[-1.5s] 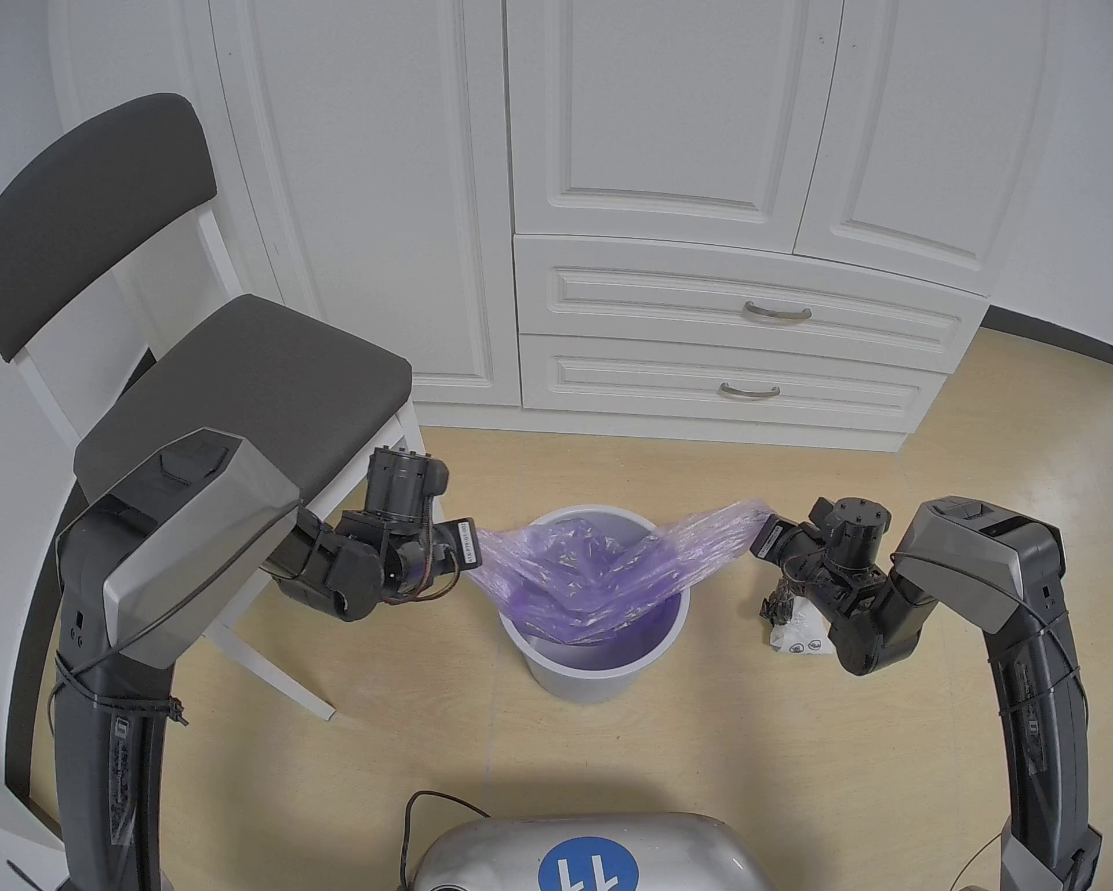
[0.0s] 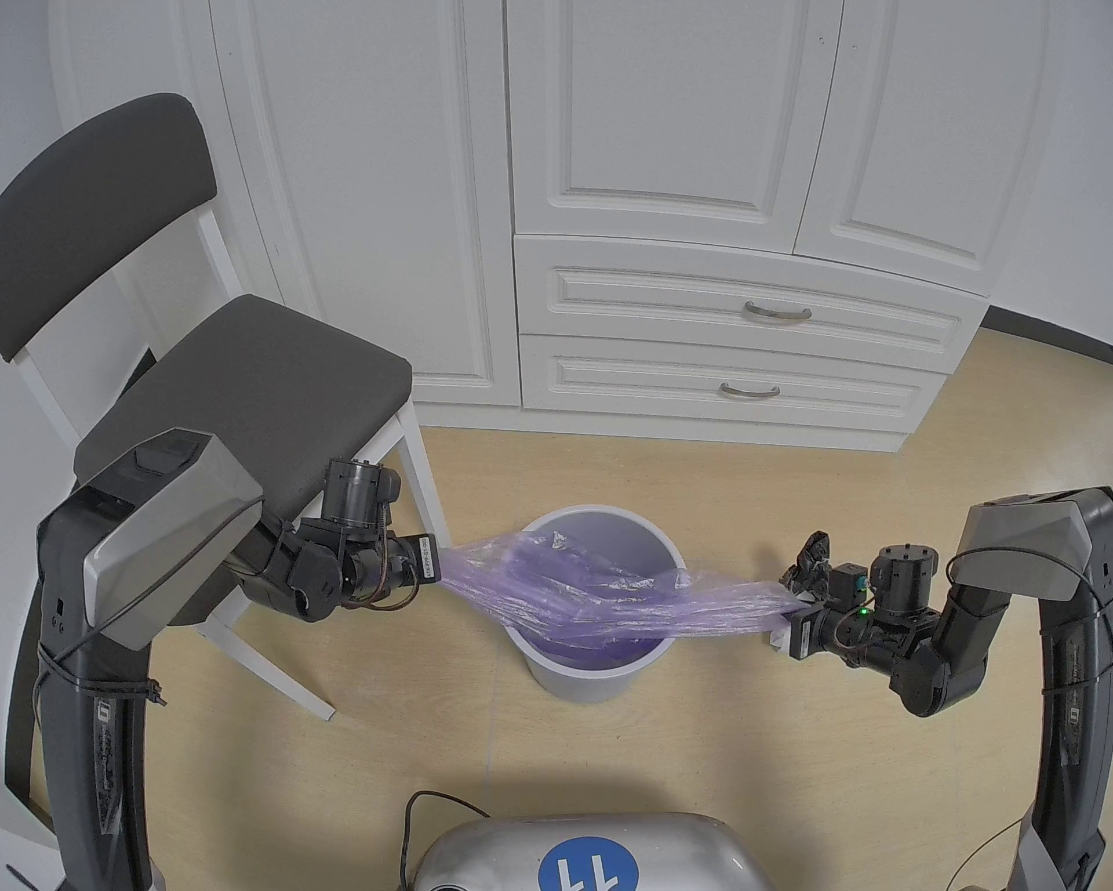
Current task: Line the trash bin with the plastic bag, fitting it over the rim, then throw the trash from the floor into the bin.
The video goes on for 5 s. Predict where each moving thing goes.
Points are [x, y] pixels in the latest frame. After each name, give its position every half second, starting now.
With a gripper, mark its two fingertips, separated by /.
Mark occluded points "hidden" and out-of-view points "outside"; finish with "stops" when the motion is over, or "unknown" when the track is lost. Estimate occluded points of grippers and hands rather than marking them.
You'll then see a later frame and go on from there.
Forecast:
purple plastic bag: [591, 597] [592, 601] [593, 605] [593, 610] [593, 616] [595, 617] [600, 614] [605, 611] [595, 639] [591, 642] [602, 640]
robot's left gripper: [414, 555]/[419, 555] [439, 507]/[443, 506] [452, 552]/[455, 552] [409, 571]/[413, 572] [388, 608]/[392, 608] [402, 611]/[405, 612] [438, 546]/[441, 546] [420, 588]/[424, 588] [400, 626]/[404, 626] [400, 632]/[403, 632] [423, 617]/[427, 617]
robot's right gripper: [780, 603]/[783, 602] [771, 521]/[774, 521] [757, 596]/[760, 595] [784, 622]/[787, 620] [790, 650]/[793, 648] [801, 644]/[803, 642] [814, 636]/[816, 634] [799, 663]/[801, 662] [788, 698]/[790, 696] stops

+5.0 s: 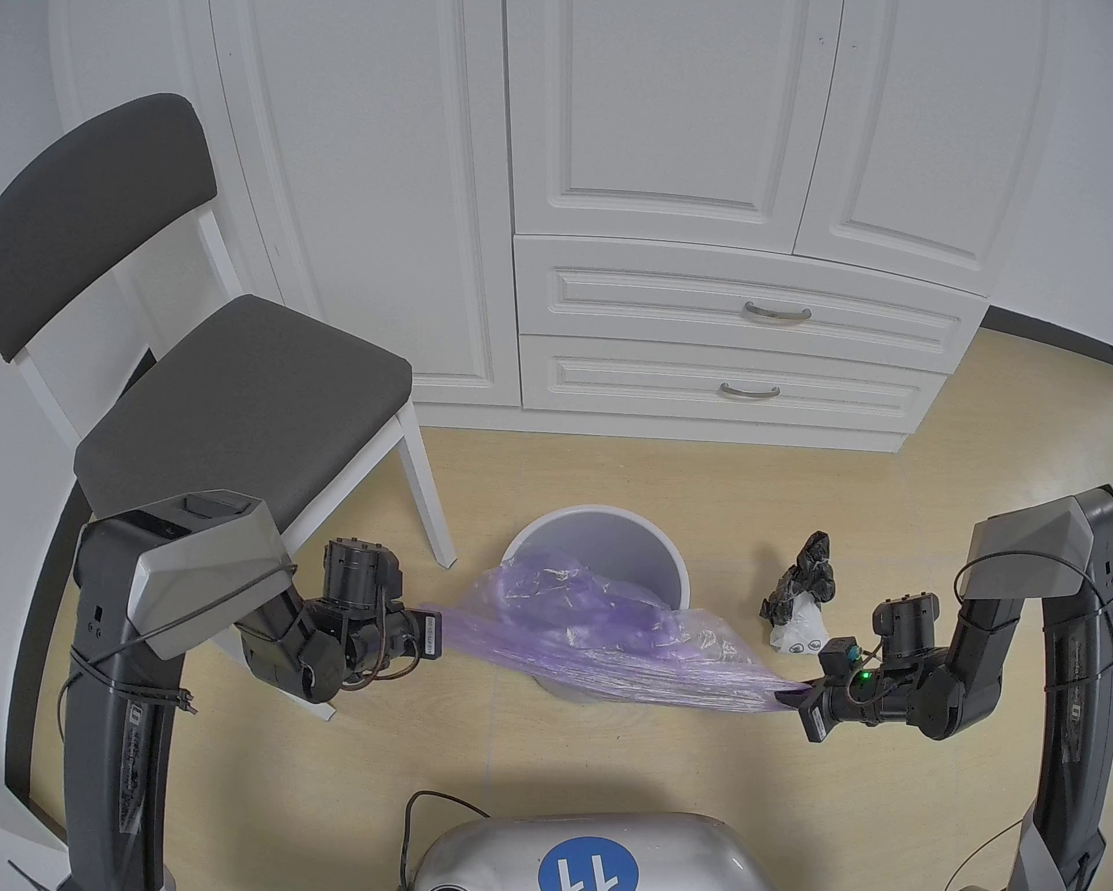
purple plastic bag: [602, 640] [606, 642] [610, 644] [614, 646] [621, 639] [628, 632] [626, 632] [609, 630] stops
robot's left gripper: [423, 617]/[427, 617] [447, 591]/[451, 590] [447, 588]/[451, 588] [447, 592]/[450, 592] [447, 595]/[451, 594] [447, 596]/[451, 595] [445, 594]/[449, 594] [448, 617]/[452, 617] [441, 633]/[447, 634] [404, 621]/[469, 644] [398, 599]/[466, 624]
robot's right gripper: [780, 696]/[782, 693] [780, 670]/[782, 668] [783, 672]/[791, 665] [767, 687]/[803, 638] [816, 642]/[844, 607] [827, 627]/[854, 594] [761, 593]/[822, 567] [664, 636]/[742, 595] [650, 658]/[727, 616] [647, 647]/[724, 609] [634, 624]/[712, 591]

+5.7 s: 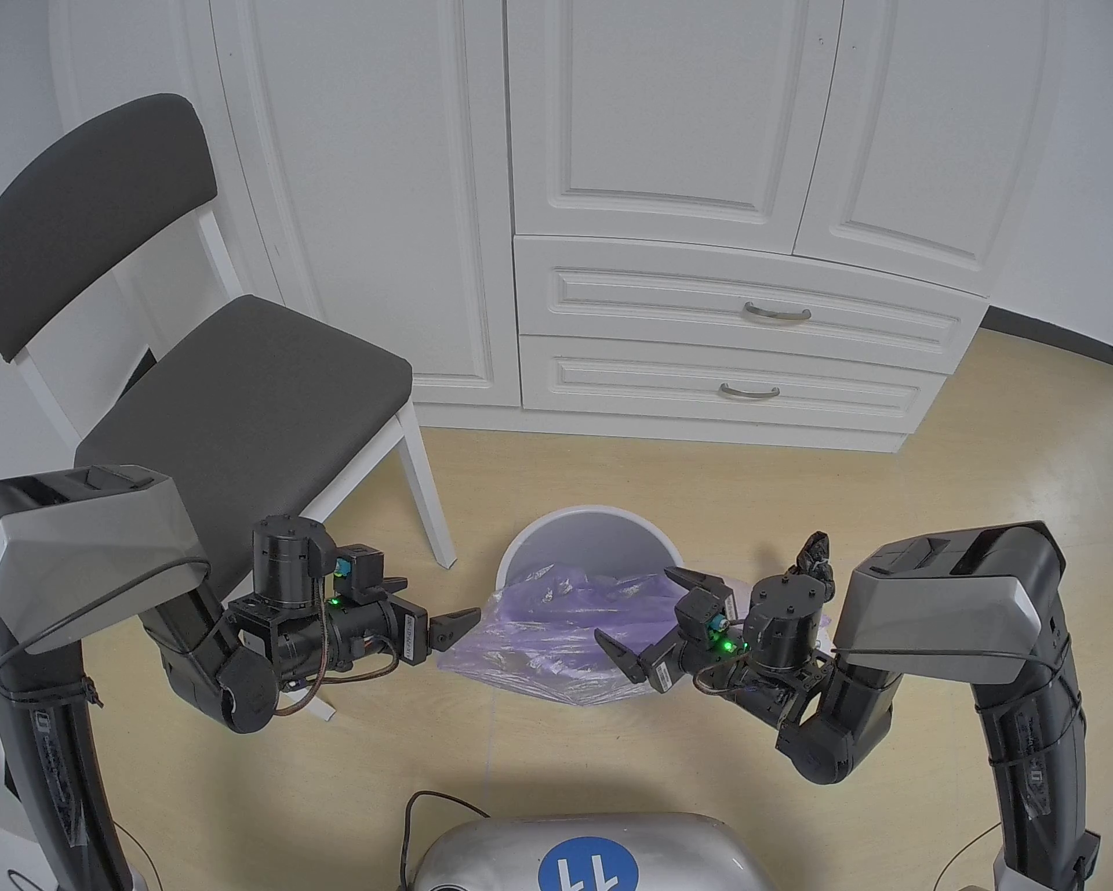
purple plastic bag: [603, 633] [603, 633] [603, 633] [603, 633] [608, 604] [612, 572] stops
robot's left gripper: [404, 582]/[475, 610] [403, 572]/[475, 602] [407, 567]/[482, 598] [409, 571]/[484, 601] [404, 557]/[479, 587] [403, 553]/[478, 582] [407, 556]/[482, 586] [407, 560]/[482, 589] [431, 562]/[512, 575] [461, 516]/[538, 513] [455, 512]/[525, 516]
robot's right gripper: [601, 632]/[667, 573] [625, 684]/[658, 602] [632, 659]/[662, 581] [630, 625]/[644, 595] [631, 537]/[634, 533] [611, 434]/[615, 432] [560, 446]/[577, 441] [513, 466]/[594, 435] [618, 520]/[702, 496] [725, 493]/[800, 487] [734, 491]/[805, 490]

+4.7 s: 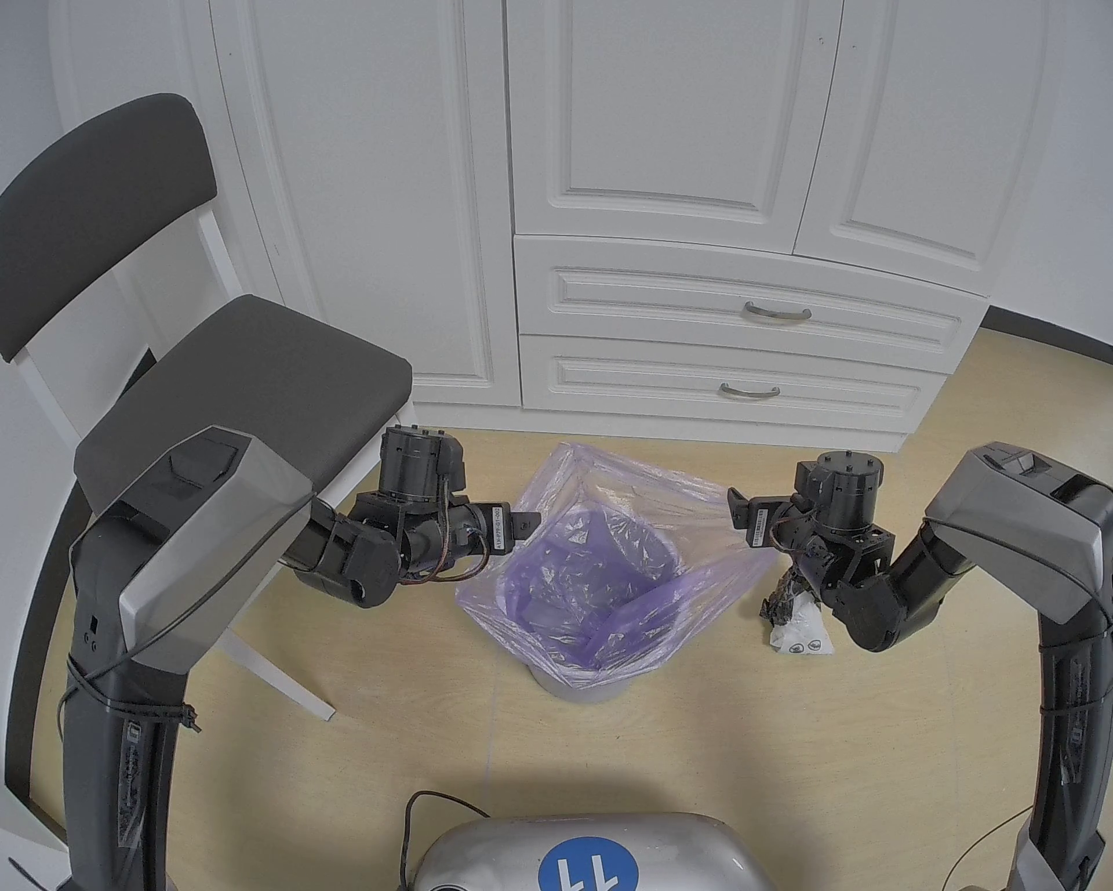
purple plastic bag: [607, 564] [608, 565] [608, 565] [606, 564] [601, 566] [600, 580] [596, 586] stops
robot's left gripper: [461, 515]/[534, 515] [450, 516]/[518, 520] [437, 509]/[506, 512] [418, 481]/[487, 480] [421, 489]/[488, 488] [423, 512]/[489, 511] [402, 521]/[469, 522] [399, 503]/[469, 509] [418, 507]/[490, 521] [432, 520]/[504, 537] [444, 565]/[512, 600]
robot's right gripper: [735, 493]/[807, 490] [727, 481]/[799, 481] [718, 540]/[789, 529] [723, 526]/[790, 524] [710, 498]/[773, 508] [712, 528]/[771, 541] [725, 548]/[788, 558] [699, 538]/[770, 539] [682, 584]/[754, 570] [697, 659]/[766, 623] [661, 564]/[738, 551]

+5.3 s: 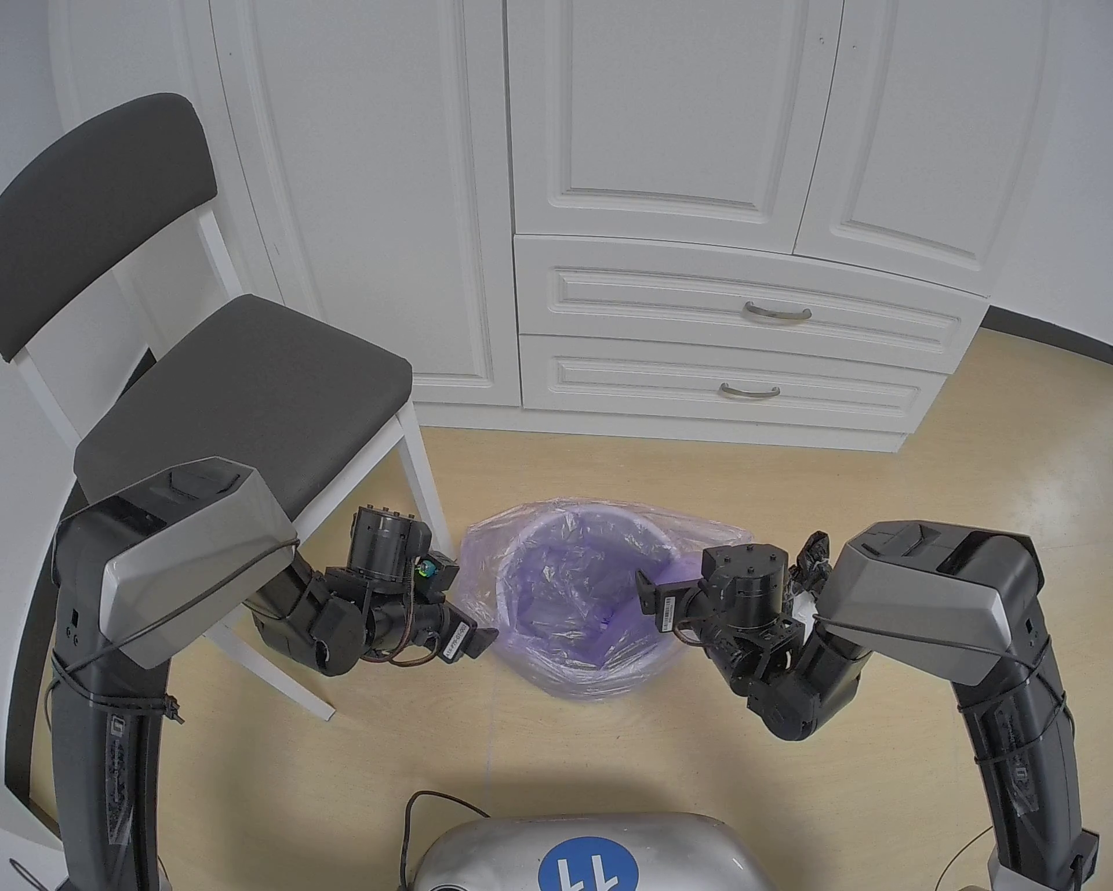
robot's left gripper: [430, 585]/[493, 630] [432, 587]/[494, 636] [430, 580]/[493, 629] [428, 571]/[492, 619] [423, 560]/[488, 608] [421, 558]/[486, 605] [420, 559]/[485, 606] [420, 554]/[484, 602] [420, 552]/[485, 600] [424, 549]/[489, 596] [433, 555]/[499, 596]
robot's right gripper: [643, 571]/[719, 561] [637, 600]/[712, 587] [687, 633]/[760, 601] [688, 555]/[764, 540] [713, 552]/[784, 546] [711, 634]/[779, 608] [688, 665]/[757, 632] [620, 677]/[693, 648] [555, 659]/[630, 643] [507, 662]/[582, 650] [544, 710]/[621, 690]

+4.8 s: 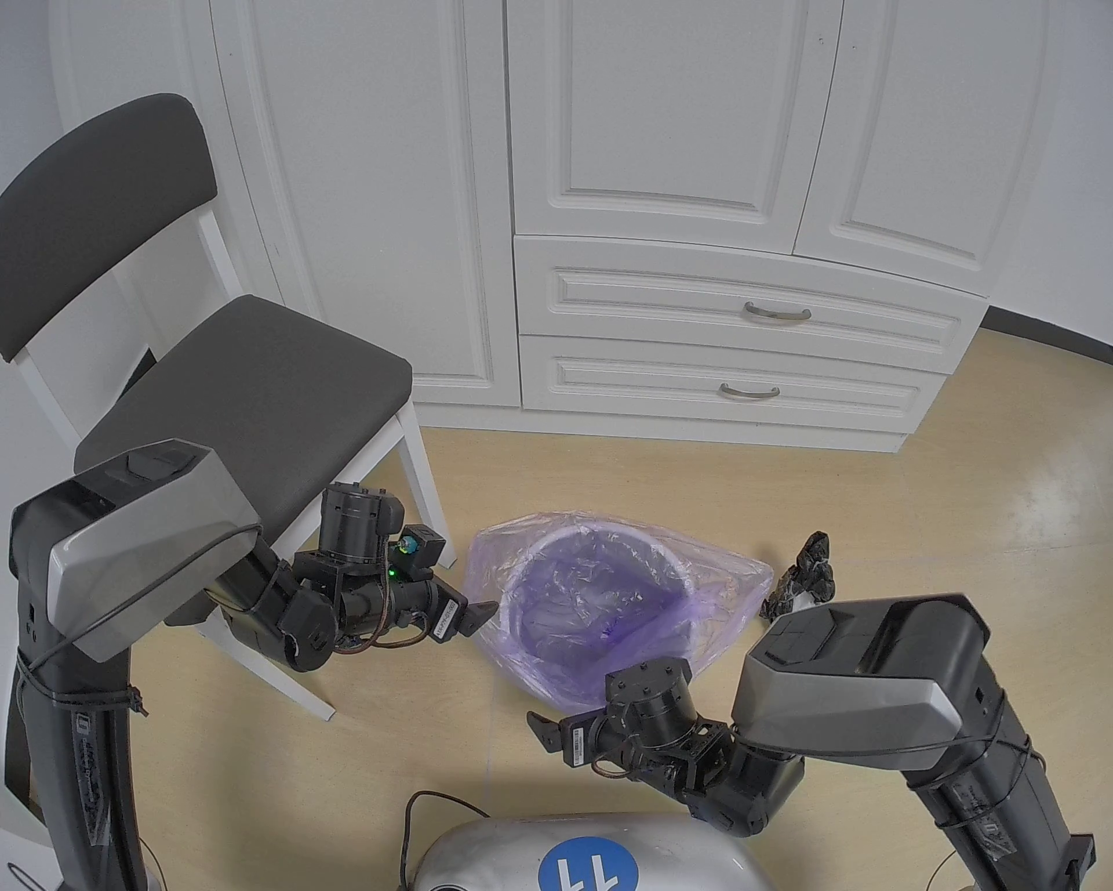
purple plastic bag: [607, 609] [590, 590] stops
round white trash bin: [596, 616] [588, 600] [582, 597] stops
robot's left gripper: [427, 556]/[492, 603] [436, 558]/[503, 596] [428, 584]/[492, 627] [415, 589]/[476, 634] [406, 565]/[469, 607] [427, 588]/[489, 627] [431, 595]/[493, 630] [415, 571]/[474, 599] [407, 589]/[468, 611] [399, 600]/[457, 622] [374, 562]/[426, 589]
robot's right gripper: [533, 713]/[608, 694] [541, 694]/[618, 675] [563, 650]/[642, 634] [580, 623]/[659, 609] [591, 614]/[670, 600] [599, 612]/[676, 600] [611, 604]/[686, 594] [630, 604]/[704, 592] [635, 594]/[709, 583] [603, 584]/[680, 560] [559, 574]/[629, 528]

